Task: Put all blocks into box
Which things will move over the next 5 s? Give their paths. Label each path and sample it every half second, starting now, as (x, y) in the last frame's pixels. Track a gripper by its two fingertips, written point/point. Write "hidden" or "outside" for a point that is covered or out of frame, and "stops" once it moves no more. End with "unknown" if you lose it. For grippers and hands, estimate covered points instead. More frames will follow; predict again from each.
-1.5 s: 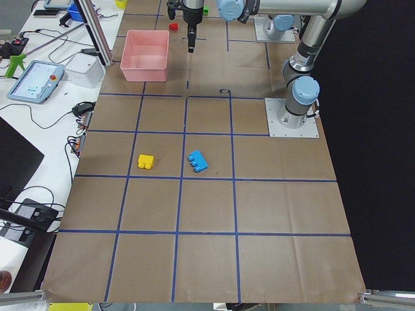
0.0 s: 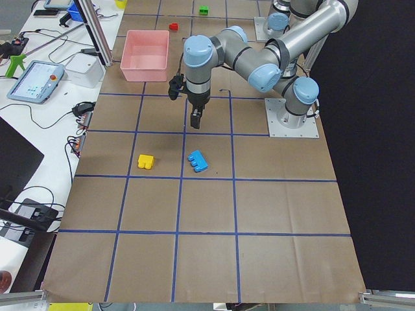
blue block: (198, 161) (198, 161) (198, 161) (198, 161) (198, 161) (198, 161) (198, 161) (198, 161) (196, 162) (193, 163) (190, 164)
robot's left gripper: (197, 128)/(203, 110) (188, 132)/(205, 121) (182, 153)/(201, 145) (189, 163)/(206, 155) (190, 161)/(207, 154) (188, 164)/(205, 158) (188, 163)/(204, 157) (188, 163)/(203, 157) (189, 162)/(202, 158) (189, 163)/(200, 159) (181, 164)/(192, 159)
robot's right gripper: outside outside outside (200, 2)/outside (202, 7)/outside (202, 10)/(202, 3) (203, 12)/(203, 5) (204, 12)/(204, 6) (204, 8)/(204, 3) outside outside

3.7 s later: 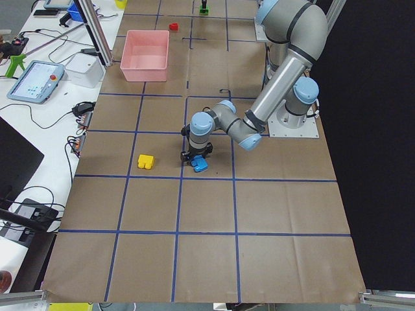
blue block: (198, 161) (195, 162) (192, 163) (183, 155) (164, 128) (156, 104) (151, 85) (146, 68) (141, 51) (143, 58) (145, 64)
green block: (204, 10) hidden hidden hidden (154, 18) hidden hidden hidden (150, 63) stops
robot's left gripper: (188, 162)/(203, 157) (189, 162)/(201, 158) (188, 164)/(199, 159) (175, 163)/(186, 157) (152, 136)/(162, 127) (146, 106)/(151, 96) (148, 88)/(149, 78) (139, 67)/(140, 58) (138, 56)/(138, 48) (142, 61)/(142, 53) (140, 61)/(140, 52)
robot's right gripper: (204, 12)/(204, 7) (202, 3)/outside outside outside (157, 8)/(156, 3) (148, 31)/(148, 27) (147, 32)/(147, 27) (148, 22)/(148, 16) (159, 4)/outside (167, 14)/(166, 6) (170, 23)/(170, 14)

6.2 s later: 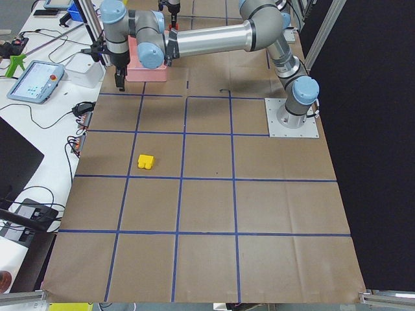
yellow block: (146, 161) (146, 161) (146, 161) (146, 161) (146, 162) (146, 162) (140, 148) (132, 127) (124, 106) (129, 74) (137, 51)
red block: (173, 27) (169, 18) (164, 10) (158, 12) (148, 34) (139, 56) hidden hidden hidden hidden (134, 64)
robot's left gripper: (123, 96)/(126, 81) (135, 144)/(137, 127) (142, 166)/(145, 149) (143, 167)/(148, 151) (144, 169)/(149, 152) (144, 170)/(149, 154) (144, 168)/(147, 158) (130, 156)/(135, 145) (120, 114)/(123, 104) (128, 67)/(128, 58) (140, 57)/(139, 49)
robot's right gripper: (174, 30)/(175, 25) (174, 26)/(174, 23) (166, 10)/(166, 7) (153, 16)/(154, 14) (142, 37)/(142, 35) (139, 42)/(141, 36) (141, 35)/(141, 29) (156, 13)/(155, 5) outside outside outside

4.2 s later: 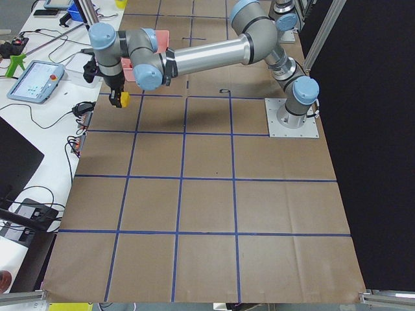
yellow block: (121, 99) (132, 62) (138, 53) (141, 58) (141, 61) (141, 65) stops
robot's left gripper: (120, 96)/(122, 86) (134, 60)/(133, 51) (141, 60)/(141, 53) (140, 62)/(140, 53) (141, 51)/(140, 39) (159, 51)/(160, 39) (177, 53)/(179, 40) (180, 49)/(182, 36) (181, 49)/(183, 36) (183, 50)/(185, 37) (185, 50)/(187, 37)

